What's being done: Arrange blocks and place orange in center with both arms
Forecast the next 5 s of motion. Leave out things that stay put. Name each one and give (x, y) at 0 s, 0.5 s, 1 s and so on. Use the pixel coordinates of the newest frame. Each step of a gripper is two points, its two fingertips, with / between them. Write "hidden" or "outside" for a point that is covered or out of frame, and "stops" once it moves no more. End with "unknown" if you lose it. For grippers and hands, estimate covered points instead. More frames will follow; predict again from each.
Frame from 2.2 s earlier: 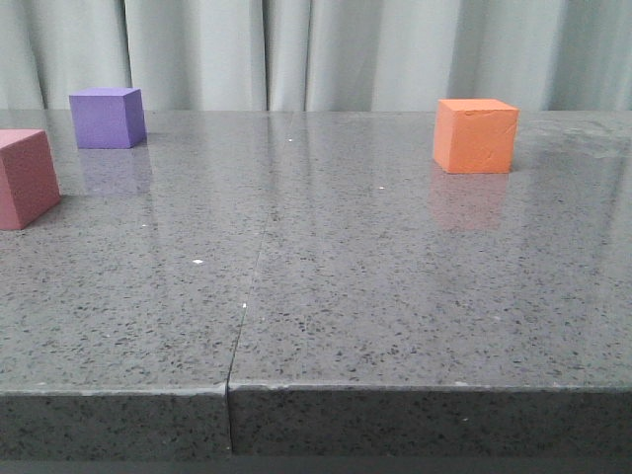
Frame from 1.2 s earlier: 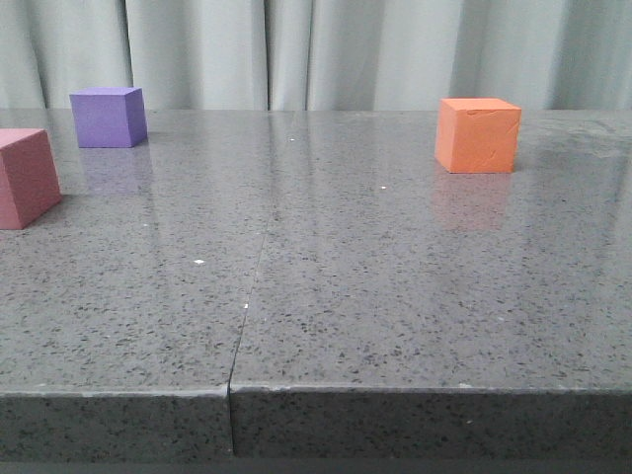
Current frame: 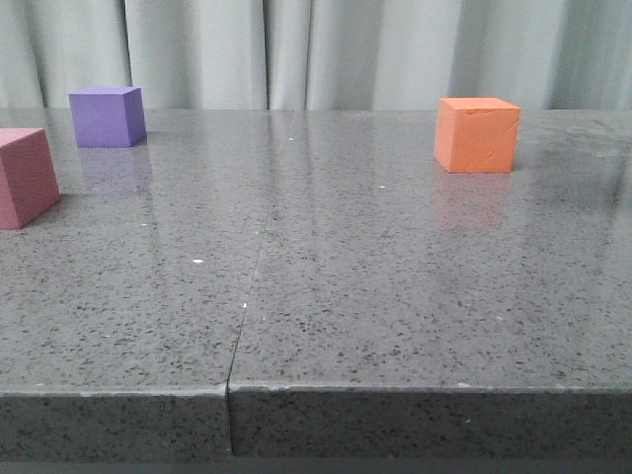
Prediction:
orange block: (476, 135) (476, 135) (476, 135) (477, 135) (456, 125) (355, 113) (306, 149) stops
right gripper: outside (452, 14)/(529, 19) (442, 84)/(525, 87) (445, 114)/(521, 114) (425, 129)/(495, 126) (323, 119)/(395, 114) (271, 159)/(350, 156) (267, 124)/(356, 129) outside outside outside

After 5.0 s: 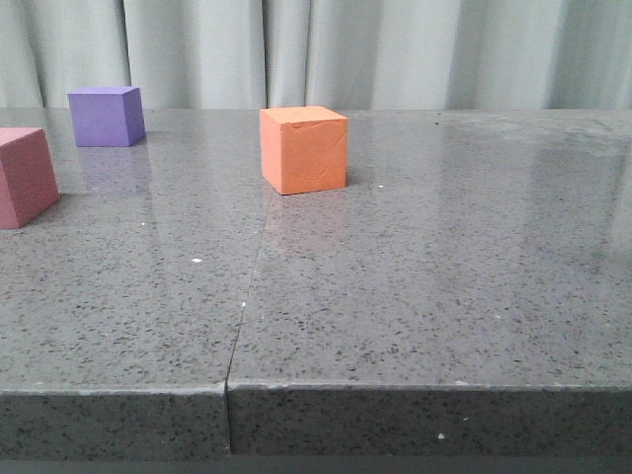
left gripper: outside outside outside outside outside (259, 12)/(251, 4) (310, 57)/(298, 45) (336, 105)/(321, 89) (323, 139)/(308, 120) (313, 160)/(300, 139) (309, 160)/(298, 141)

